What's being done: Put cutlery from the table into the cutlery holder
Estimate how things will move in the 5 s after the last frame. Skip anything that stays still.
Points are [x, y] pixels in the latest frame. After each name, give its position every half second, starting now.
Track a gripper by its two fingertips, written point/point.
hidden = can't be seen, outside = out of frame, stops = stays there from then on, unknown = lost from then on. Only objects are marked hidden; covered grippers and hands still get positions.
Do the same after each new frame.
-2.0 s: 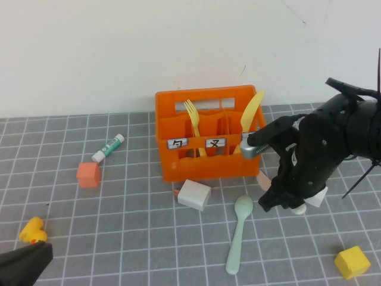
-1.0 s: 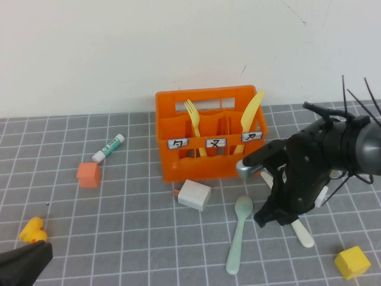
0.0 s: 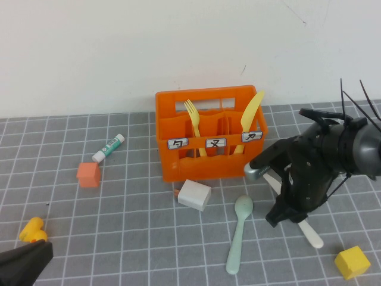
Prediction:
white plastic knife: [292, 210] [288, 217] [281, 222] [280, 222] [273, 200] [268, 150] [265, 91] [262, 33] [248, 48] [235, 79] [232, 108]
robot's right gripper: [291, 217]/[300, 209] [281, 235]/[289, 227] [281, 235]/[288, 227] [282, 234]/[287, 229] [276, 217]/[281, 212] [278, 165]/[284, 160] [275, 76]/[284, 71] [263, 22]/[273, 18] [239, 71]/[247, 68] [232, 94]/[239, 91] [229, 114]/[241, 109]

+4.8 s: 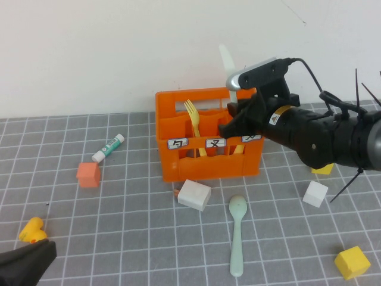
white plastic knife: [233, 94] [232, 130] stops
robot's right gripper: [231, 108]/[238, 105] [225, 117]/[245, 109] [258, 79]/[259, 79] [226, 240]/[227, 240] [230, 275]/[230, 275] [225, 217]/[225, 217] [242, 234]/[259, 223] [230, 236]/[247, 226] [252, 252]/[263, 240] [242, 234]/[251, 221] [235, 245]/[241, 230]

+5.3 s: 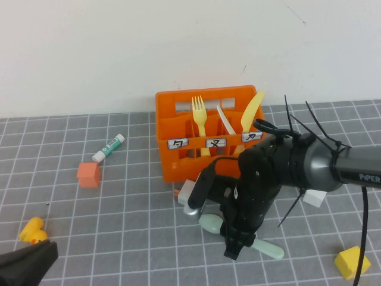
pale green spoon: [239, 235] [235, 238] [227, 230] [201, 158] [188, 78] [188, 61] [172, 96] [167, 121] [170, 139] [171, 147] [171, 147]
robot's left gripper: [53, 249]/[53, 249] [53, 249]/[53, 249] [53, 248]/[53, 248] [53, 248]/[53, 248] [53, 248]/[53, 248] [53, 246]/[53, 246] [53, 246]/[54, 246] [53, 246]/[53, 246] [47, 242]/[47, 242] [41, 231]/[41, 231] [35, 239]/[35, 239]
robot's right gripper: [231, 244]/[236, 229] [233, 241]/[235, 235] [221, 235]/[224, 229] [194, 164]/[198, 159] [185, 61]/[192, 58] [183, 62]/[190, 60] [162, 94]/[168, 90] [151, 104]/[170, 93] outside outside outside

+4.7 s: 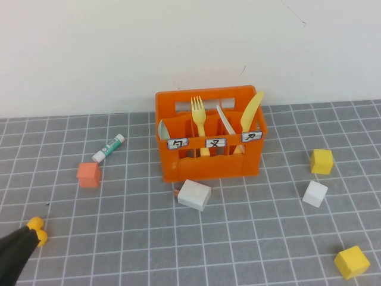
robot's left gripper: [34, 234]/[34, 234] [35, 240]/[35, 240] [34, 239]/[34, 239] [34, 239]/[34, 239] outside outside stops

